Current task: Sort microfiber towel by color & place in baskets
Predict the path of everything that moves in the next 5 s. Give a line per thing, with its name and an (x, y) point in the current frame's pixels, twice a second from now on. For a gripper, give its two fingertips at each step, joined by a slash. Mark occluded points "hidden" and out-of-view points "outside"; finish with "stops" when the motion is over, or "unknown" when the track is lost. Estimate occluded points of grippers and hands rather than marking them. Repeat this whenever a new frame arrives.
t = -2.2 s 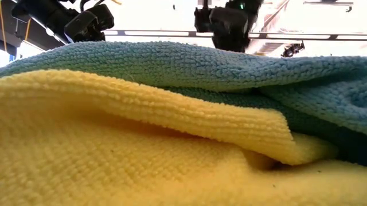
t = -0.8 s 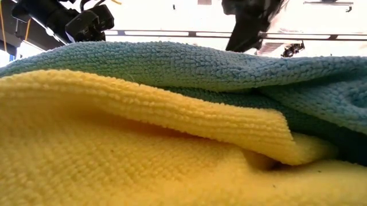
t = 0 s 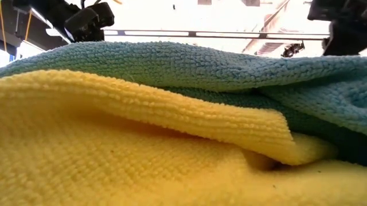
robot's left gripper: (117, 67)/(118, 64) (62, 94)/(65, 92) (43, 132)/(46, 131) (67, 104)/(67, 104) (116, 14)/(116, 14) (153, 8)/(153, 8) (189, 55)/(189, 55) (177, 112)/(177, 112) (179, 98)/(180, 97) (170, 53)/(171, 49) (178, 92)/(180, 91)
robot's right gripper: (315, 75)/(313, 78) (314, 85)/(316, 89) (311, 80)/(312, 84) stops

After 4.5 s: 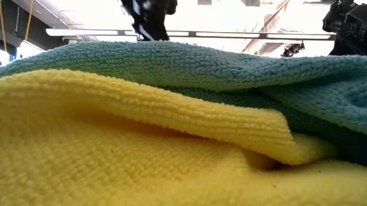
robot's left gripper: (170, 53)/(171, 49) (178, 92)/(180, 91) (175, 121)/(177, 122) (178, 101)/(181, 100) (181, 59)/(182, 56) (139, 57)/(140, 53) (118, 69)/(118, 65) (118, 68)/(118, 64) (118, 68)/(117, 63) (115, 70)/(114, 66) (108, 77)/(106, 74)
robot's right gripper: (311, 79)/(311, 83) (311, 79)/(311, 84) (311, 79)/(311, 83) (311, 79)/(311, 83) (311, 81)/(312, 85) (324, 85)/(323, 90) outside outside outside outside (320, 39)/(320, 40)

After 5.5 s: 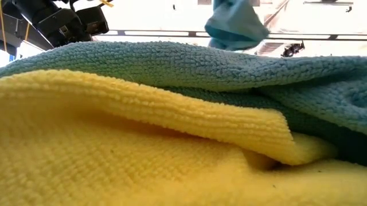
blue microfiber towel: (236, 22) (206, 60) hidden hidden hidden hidden hidden hidden hidden hidden hidden
robot's left gripper: (108, 77)/(107, 74) (108, 77)/(106, 74) (108, 77)/(106, 74) (109, 78)/(107, 75) (109, 78)/(107, 75) (109, 78)/(107, 75) (109, 78)/(108, 75) (109, 78)/(108, 75) (110, 78)/(109, 75) (113, 73)/(113, 71) (75, 56)/(77, 52)
robot's right gripper: (234, 0)/(234, 0) (206, 41)/(206, 41) (188, 94)/(188, 94) (185, 120)/(187, 121) (185, 92)/(189, 95) (201, 91)/(205, 93) (196, 126)/(200, 126) (200, 87)/(204, 89) (232, 80)/(235, 82) (278, 72)/(281, 77) (290, 76)/(291, 82)

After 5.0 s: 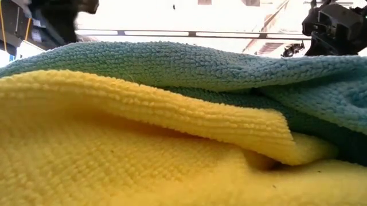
yellow microfiber towel: hidden hidden hidden hidden (38, 40) (128, 35) hidden hidden hidden hidden hidden
robot's left gripper: (75, 56)/(77, 52) outside outside outside (16, 32)/(16, 31) outside (181, 31)/(181, 31) (175, 114)/(175, 114) (173, 118)/(174, 119) (174, 80)/(177, 79) (164, 51)/(166, 49)
robot's right gripper: (290, 76)/(291, 82) (291, 80)/(292, 85) (291, 80)/(292, 85) (291, 81)/(292, 86) stops

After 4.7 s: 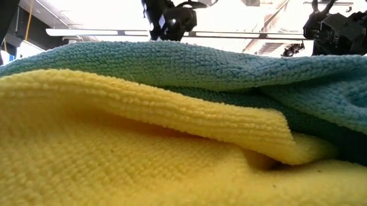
blue microfiber towel: (212, 86) (212, 86) (212, 86) (212, 86) (212, 87) (213, 89) (209, 62) (195, 35) (216, 31) (201, 68) hidden
yellow microfiber towel: (155, 146) (155, 146) (155, 146) (155, 146) (156, 145) (158, 144) (161, 143) (164, 140) stops
robot's left gripper: (174, 68)/(177, 66) (145, 39)/(146, 36) (95, 71)/(94, 69) (85, 86)/(84, 83) (78, 87)/(77, 84) (77, 86)/(75, 82) (78, 85)/(77, 81) (79, 84)/(77, 80) (79, 84)/(77, 80) (83, 86)/(82, 82) (83, 86)/(82, 82)
robot's right gripper: (292, 83)/(293, 87) (292, 82)/(293, 87) (265, 36)/(264, 44) (209, 0)/(206, 13) (173, 63)/(171, 73) (182, 120)/(181, 121) (179, 9)/(179, 10) outside outside (199, 37)/(199, 37) (214, 83)/(214, 83)

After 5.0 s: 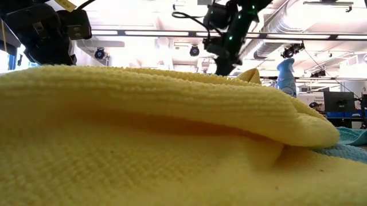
robot's left gripper: (83, 86)/(82, 82) (85, 85)/(84, 81) (85, 85)/(84, 81) (85, 85)/(84, 82) (85, 85)/(83, 82) (84, 85)/(83, 82) (84, 85)/(83, 82) (88, 84)/(88, 81) (107, 61)/(107, 57) (158, 38)/(158, 33) (157, 113)/(155, 112)
robot's right gripper: (214, 83)/(214, 83) (207, 108)/(207, 108) (209, 115)/(211, 116) (215, 90)/(218, 91) (184, 84)/(188, 86) (183, 124)/(186, 124) (187, 86)/(190, 87) (229, 71)/(231, 74) (289, 80)/(291, 84) (304, 99)/(307, 101) (304, 99)/(307, 101)

